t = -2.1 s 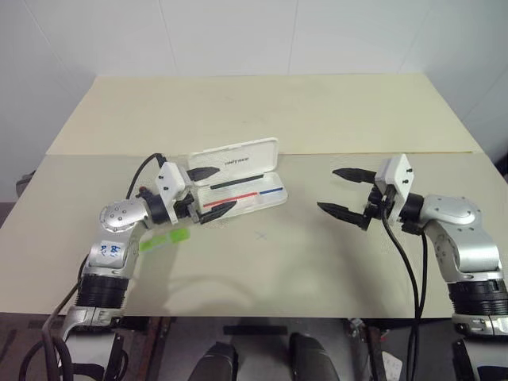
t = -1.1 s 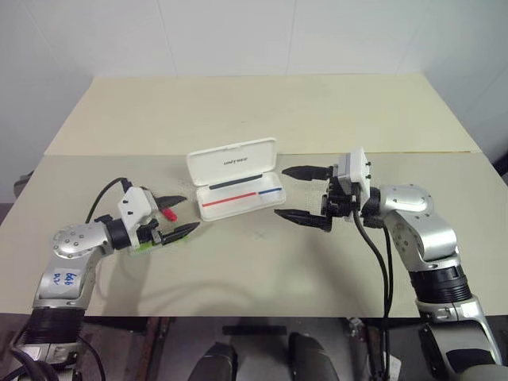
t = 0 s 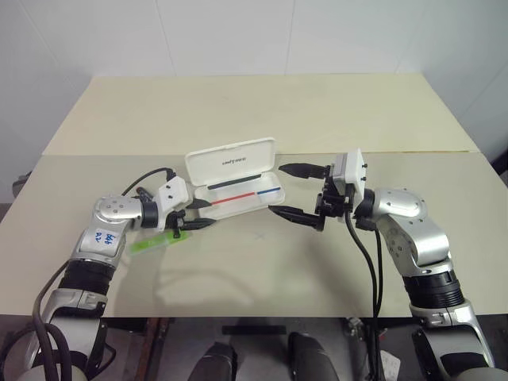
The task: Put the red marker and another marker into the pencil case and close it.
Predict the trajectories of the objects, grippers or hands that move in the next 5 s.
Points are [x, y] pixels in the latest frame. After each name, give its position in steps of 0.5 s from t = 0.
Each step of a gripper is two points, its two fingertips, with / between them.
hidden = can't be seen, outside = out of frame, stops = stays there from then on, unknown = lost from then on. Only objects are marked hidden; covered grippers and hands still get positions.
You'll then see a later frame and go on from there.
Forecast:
white pencil case: [237, 179] [234, 177] [241, 183] [251, 194] [261, 210] [261, 214] stops
left gripper: [212, 204]/[217, 221] [220, 207]/[224, 221] [225, 217]/[227, 225] [231, 227]/[232, 234] [235, 241]/[237, 249] [238, 241]/[237, 257] [236, 231]/[234, 261] [206, 210]/[216, 249] [155, 195]/[187, 217] [121, 198]/[160, 199] [128, 196]/[163, 189]
right gripper: [279, 167]/[268, 206] [278, 166]/[268, 206] [287, 170]/[278, 209] [302, 178]/[294, 216] [324, 188]/[315, 226] [318, 185]/[309, 223] [314, 183]/[305, 222] [314, 178]/[305, 215] [311, 165]/[302, 203] [299, 157]/[293, 198] [289, 162]/[287, 206]

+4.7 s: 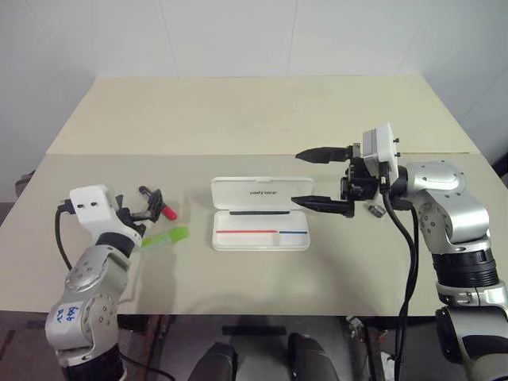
red and black marker: [156, 203] [160, 202] [160, 202] [160, 202] [160, 202] hidden hidden [140, 118] [209, 146] [257, 198] [253, 222]
left gripper: [121, 194]/[159, 190] [132, 198]/[166, 188] [144, 200]/[176, 189] [144, 208]/[171, 197] [147, 212]/[171, 199] [156, 213]/[171, 202] [156, 199]/[167, 192] [141, 148]/[154, 148] [199, 151]/[208, 160] [245, 196]/[249, 208] [244, 217]/[245, 229]
right gripper: [295, 156]/[291, 198] [284, 165]/[284, 210] [282, 166]/[282, 212] [281, 165]/[279, 211] [280, 163]/[278, 209] [279, 161]/[276, 207] [284, 159]/[280, 205] [305, 156]/[299, 199] [335, 153]/[324, 192] [353, 158]/[338, 195] [348, 160]/[333, 198]

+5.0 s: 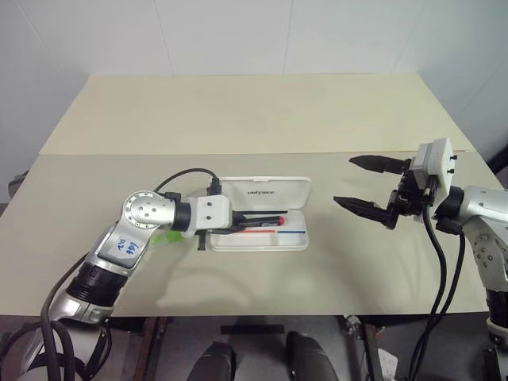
green highlighter: [154, 242] [154, 242] [154, 242] [154, 242] [154, 242] [154, 242] [152, 243] [153, 242] [157, 244] [163, 225] [196, 225]
left gripper: [244, 217]/[245, 229] [244, 214]/[246, 226] [248, 209]/[249, 231] [244, 218]/[244, 248] [191, 223]/[199, 260] [143, 231]/[155, 269] [131, 232]/[142, 267] [142, 235]/[150, 260] [148, 242]/[153, 256] [152, 223]/[159, 237] [187, 221]/[190, 236]
right gripper: [348, 160]/[333, 198] [345, 157]/[329, 194] [340, 158]/[324, 195] [333, 156]/[318, 194] [317, 155]/[306, 193] [305, 154]/[296, 194] [303, 157]/[294, 196] [304, 157]/[294, 196] [307, 153]/[295, 193] [306, 153]/[294, 192] [310, 156]/[298, 195]

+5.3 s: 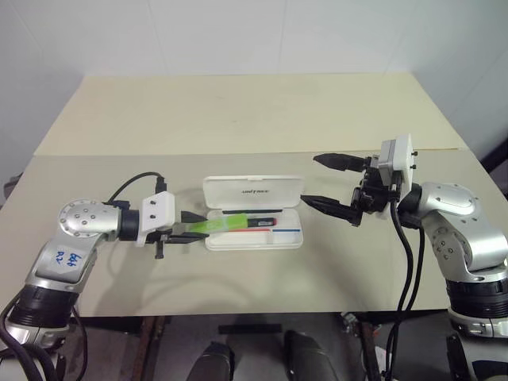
green highlighter: [217, 225] [234, 228] [238, 231] [236, 235] [238, 237] [238, 237] [238, 237] [238, 237] [238, 237] [237, 237] [233, 238]
small dark eraser: hidden hidden [368, 206] [368, 206] [368, 206] [368, 206] [368, 206] [368, 206] [367, 206] [357, 205] [327, 203]
left gripper: [207, 219]/[210, 235] [225, 221]/[226, 237] [229, 224]/[230, 239] [227, 228]/[228, 244] [228, 227]/[229, 244] [228, 214]/[231, 241] [229, 201]/[233, 239] [235, 194]/[240, 238] [239, 193]/[244, 236] [234, 192]/[239, 236] [222, 193]/[228, 236]
right gripper: [313, 158]/[300, 196] [320, 163]/[307, 201] [323, 167]/[309, 205] [323, 167]/[308, 205] [320, 168]/[306, 205] [338, 176]/[323, 207] [357, 184]/[339, 208] [368, 193]/[350, 212] [365, 201]/[354, 213] [355, 201]/[349, 207] [325, 199]/[321, 207]

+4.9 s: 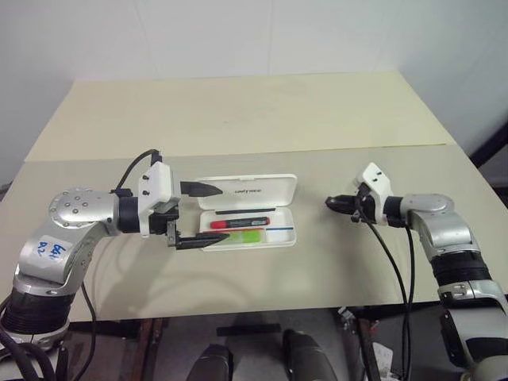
small dark eraser: [333, 202] [303, 209] [290, 230] [281, 232] [278, 235] [279, 238] [279, 238] [279, 238] [279, 238] [282, 238] [284, 238]
left gripper: [223, 192]/[229, 235] [218, 198]/[224, 240] [226, 208]/[230, 250] [227, 207]/[231, 250] [227, 207]/[231, 248] [227, 206]/[231, 247] [208, 193]/[212, 223] [185, 177]/[188, 192] [164, 162]/[167, 165] [174, 169]/[176, 172] [196, 168]/[198, 171]
right gripper: [331, 198]/[326, 205] [300, 205]/[298, 214] [286, 225]/[283, 235] [278, 227]/[276, 237] [275, 220]/[274, 238] [275, 207]/[275, 239] [290, 200]/[290, 233] [304, 194]/[303, 227] [316, 180]/[313, 214] [321, 155]/[317, 195] [321, 161]/[314, 202]

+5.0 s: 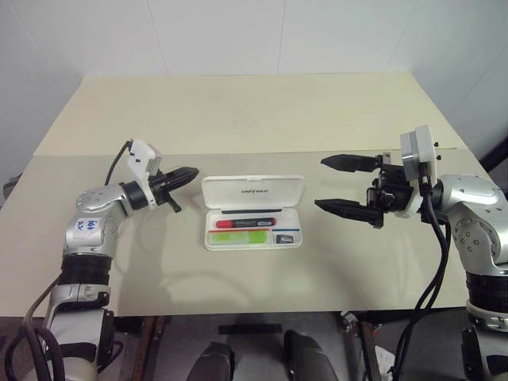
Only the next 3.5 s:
white pencil case: [253, 213] [254, 215] [254, 227] stops
left gripper: [196, 168]/[198, 171] [217, 176]/[219, 179] [234, 201]/[234, 204] [244, 222]/[244, 225] [256, 228]/[256, 231] [262, 226]/[261, 229] [226, 202]/[229, 217] [200, 188]/[211, 221]
right gripper: [321, 161]/[314, 202] [317, 165]/[310, 204] [317, 167]/[309, 205] [314, 170]/[306, 208] [314, 173]/[305, 210] [313, 171]/[303, 208] [311, 178]/[303, 215] [316, 173]/[310, 210]

